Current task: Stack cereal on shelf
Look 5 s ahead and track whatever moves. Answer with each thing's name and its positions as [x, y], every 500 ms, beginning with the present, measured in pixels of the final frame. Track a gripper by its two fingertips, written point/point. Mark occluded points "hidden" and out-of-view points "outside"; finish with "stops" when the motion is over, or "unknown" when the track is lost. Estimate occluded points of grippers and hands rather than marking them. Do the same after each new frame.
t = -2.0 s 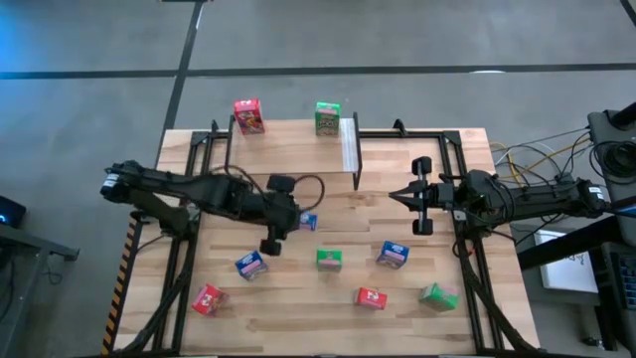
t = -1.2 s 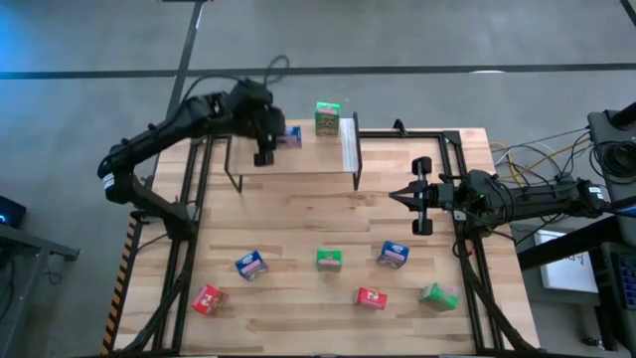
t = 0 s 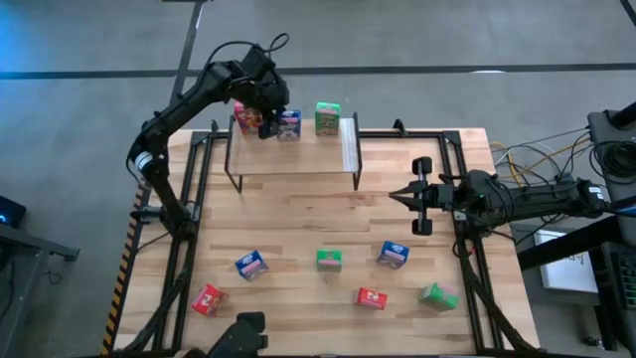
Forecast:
robot's left gripper: [286, 113]/[286, 123] [284, 108]/[285, 118] [283, 107]/[284, 117] [284, 105]/[285, 117] [280, 96]/[282, 109] [292, 129]/[293, 144] [282, 157]/[285, 172] [264, 157]/[268, 170] [249, 152]/[255, 165] [237, 150]/[245, 163] [236, 150]/[243, 162]
robot's right gripper: [389, 194]/[389, 194] [389, 194]/[389, 194] [389, 194]/[389, 194] [389, 194]/[389, 194] [388, 194]/[388, 194] [375, 182]/[375, 182] [357, 149]/[357, 149] [328, 103]/[328, 103] [303, 85]/[303, 85] [296, 99]/[297, 90] [283, 114]/[285, 93]

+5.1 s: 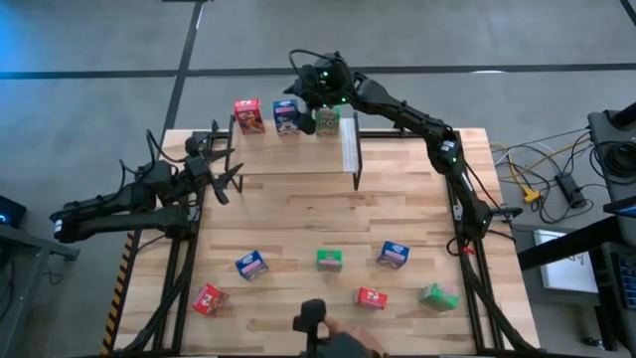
robot's right gripper: [282, 114]/[285, 92] [284, 114]/[287, 94] [285, 112]/[290, 94] [284, 114]/[289, 96] [285, 113]/[289, 99] [286, 112]/[289, 101] [286, 112]/[289, 100] [286, 109]/[290, 97] [298, 108]/[303, 96] [332, 133]/[334, 130] [339, 120]/[339, 120]

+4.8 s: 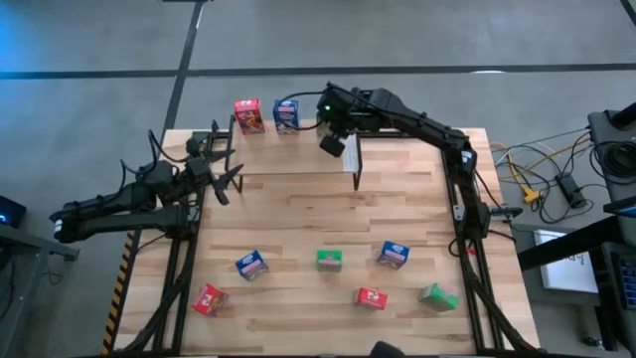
robot's left gripper: [236, 150]/[243, 163] [236, 150]/[243, 163] [236, 151]/[243, 163] [236, 151]/[243, 163] [236, 150]/[243, 163] [236, 151]/[243, 163] [236, 151]/[243, 163] [237, 152]/[244, 164] [247, 167]/[249, 180] [268, 193]/[266, 207] [294, 215]/[291, 230]
robot's right gripper: [337, 123]/[337, 123] [340, 119]/[340, 119] [322, 126]/[322, 125] [322, 123]/[322, 122] [322, 119]/[322, 119] [321, 117]/[321, 117] [320, 117]/[320, 116] [317, 123]/[317, 123] [313, 165]/[313, 165] [334, 193]/[334, 193] [355, 207]/[355, 207]

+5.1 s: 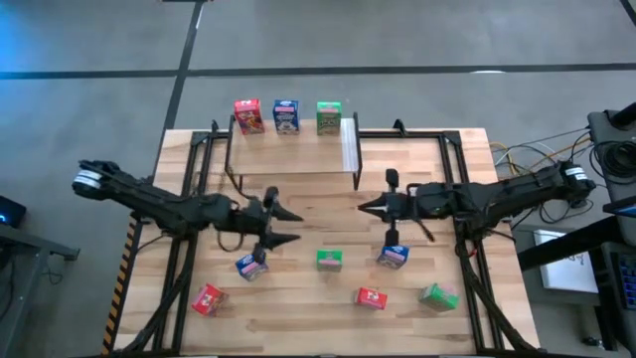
green cereal box: [329, 261] [329, 261] [329, 261] [329, 261] [329, 259] [323, 203] [321, 168] [324, 150] [328, 139] stops
robot's left gripper: [303, 221]/[300, 236] [326, 246]/[324, 261] [328, 247]/[326, 265] [329, 251]/[327, 265] [329, 251]/[327, 263] [319, 193]/[319, 206] [317, 155]/[317, 167] [320, 135]/[320, 147] [328, 129]/[328, 140] [325, 123]/[326, 135] [325, 120]/[326, 136]

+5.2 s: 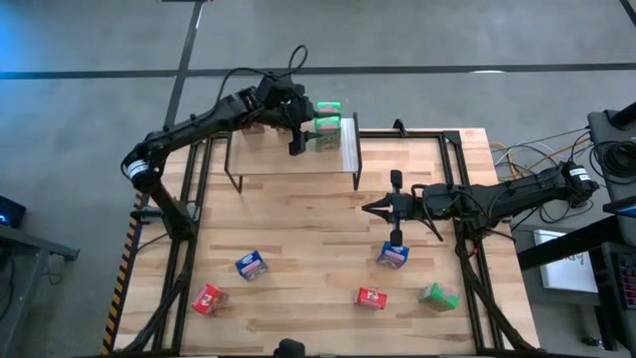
robot's left gripper: [320, 118]/[321, 134] [311, 135]/[311, 146] [314, 132]/[314, 132] [315, 132]/[315, 132] [313, 126]/[313, 127] [318, 155]/[318, 155] [303, 200]/[303, 200] [273, 233]/[273, 233] [251, 252]/[252, 252] [249, 256]/[256, 268] [245, 255]/[254, 270]
robot's right gripper: [361, 208]/[361, 208] [362, 190]/[362, 190] [362, 189]/[362, 189] [363, 189]/[363, 189] [363, 189]/[363, 189] [364, 191]/[364, 191] [366, 202]/[366, 202] stops

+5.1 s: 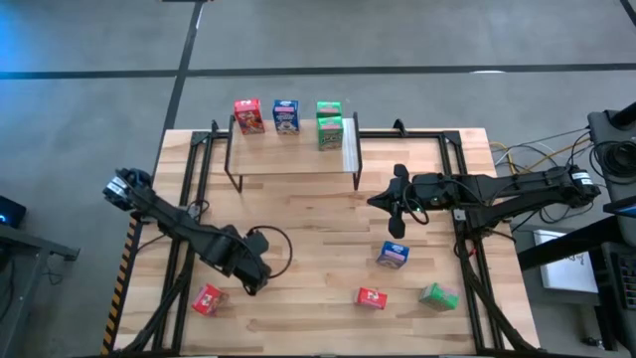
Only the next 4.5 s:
blue cereal box: hidden hidden hidden hidden hidden [284, 212] [287, 167] [287, 147] [287, 143] [288, 139]
robot's left gripper: [246, 256]/[255, 271] [247, 255]/[255, 271] [248, 257]/[254, 269] [251, 260]/[256, 272] [266, 247]/[265, 260] [277, 203]/[275, 217] [278, 150]/[276, 163] [278, 132]/[277, 143] [286, 132]/[284, 143] [287, 130]/[286, 141]

